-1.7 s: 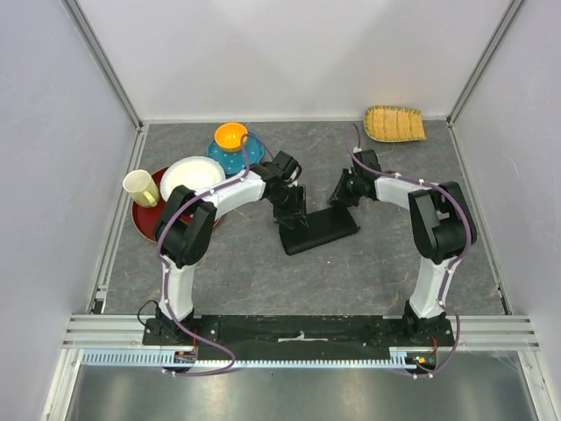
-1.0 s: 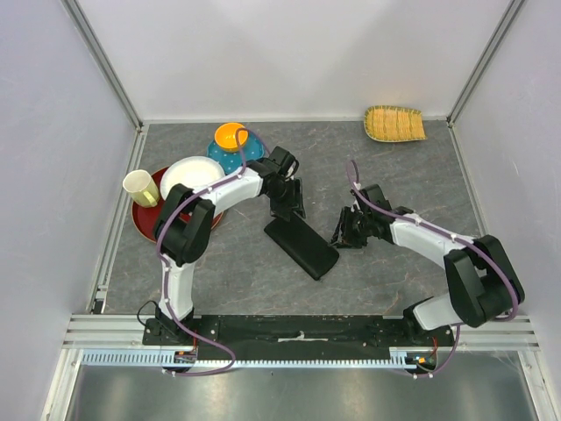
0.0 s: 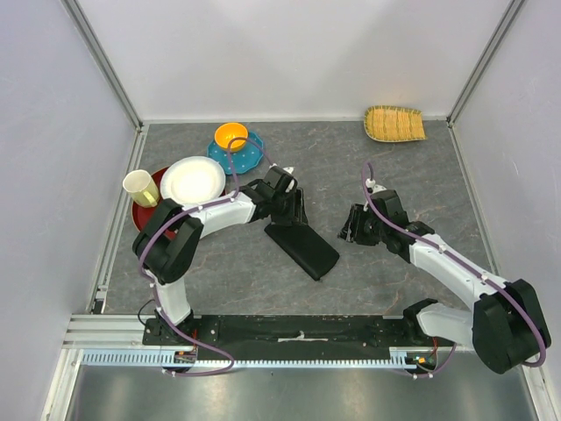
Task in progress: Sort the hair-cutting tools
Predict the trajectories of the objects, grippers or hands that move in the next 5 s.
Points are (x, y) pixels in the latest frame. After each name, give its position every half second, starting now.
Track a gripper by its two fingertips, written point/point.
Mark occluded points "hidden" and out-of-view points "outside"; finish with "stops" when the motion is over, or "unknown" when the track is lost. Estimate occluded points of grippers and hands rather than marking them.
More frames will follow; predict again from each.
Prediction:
black zippered case: (302, 246) (302, 246) (302, 246) (301, 246) (301, 242) (301, 238) (295, 238) (294, 237) (292, 235) (291, 232) (289, 219)
robot's left gripper: (292, 224)/(307, 223) (291, 226)/(306, 225) (289, 228)/(304, 228) (288, 229)/(303, 228) (285, 230)/(301, 229) (266, 242)/(289, 240) (269, 249)/(291, 243) (282, 243)/(292, 240) (283, 241)/(290, 238) (284, 239)/(291, 236) (283, 220)/(289, 218)
robot's right gripper: (338, 235)/(349, 237) (343, 241)/(360, 241) (322, 291)/(334, 286) (316, 282)/(326, 278) (316, 280)/(316, 280) (310, 273)/(310, 273) (298, 276)/(298, 276) (289, 273)/(289, 273) (301, 281)/(301, 281) (310, 276)/(310, 276) (314, 256)/(314, 256)

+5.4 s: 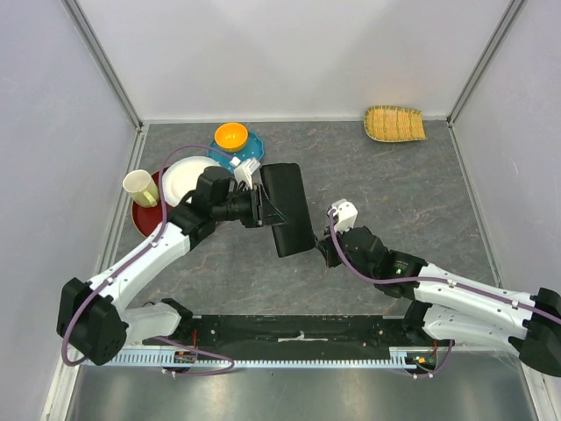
black zippered case: (288, 210) (289, 219) (288, 228) (290, 224) (297, 227) (301, 231) (299, 230) (300, 230) (297, 233) (293, 234) (291, 238)
robot's left gripper: (283, 220)/(287, 220) (284, 227)/(287, 228) (281, 242)/(283, 244) (282, 237)/(284, 239) (288, 240)/(291, 242) (292, 244)/(294, 247) (291, 244)/(294, 247) (289, 242)/(292, 245) (297, 231)/(301, 237) stops
robot's right gripper: (316, 242)/(316, 242) (314, 221)/(314, 221) (314, 190)/(314, 190) (316, 179)/(316, 179) (317, 176)/(317, 176) (311, 181)/(311, 181) (303, 185)/(303, 185) (305, 187)/(305, 187) (301, 191)/(301, 191) (298, 191)/(298, 191) (290, 195)/(290, 195)

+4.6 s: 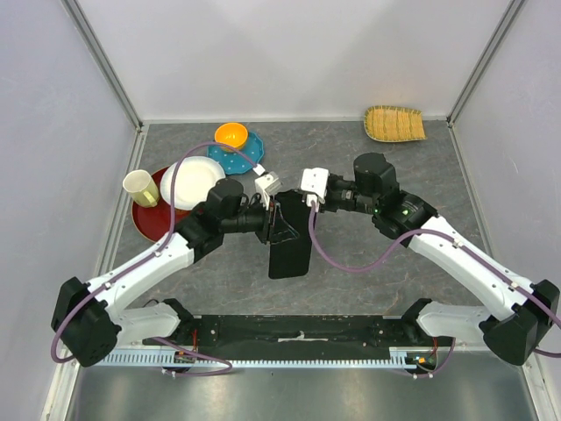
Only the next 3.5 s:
black zippered case: (292, 233) (291, 239) (287, 236) (280, 221) (287, 209) (284, 211) (281, 212) (279, 212)
robot's left gripper: (296, 231)/(299, 234) (295, 237)/(298, 240) (290, 239)/(294, 242) (281, 216)/(285, 217) (289, 204)/(294, 204) (270, 208)/(291, 205) (240, 190)/(267, 187) (212, 193)/(242, 190)
robot's right gripper: (297, 191)/(297, 191) (290, 196)/(290, 196) (298, 205)/(306, 182) (329, 192)/(359, 175) (339, 190)/(372, 185) (341, 197)/(373, 195) (347, 196)/(379, 195) (363, 179)/(397, 181)

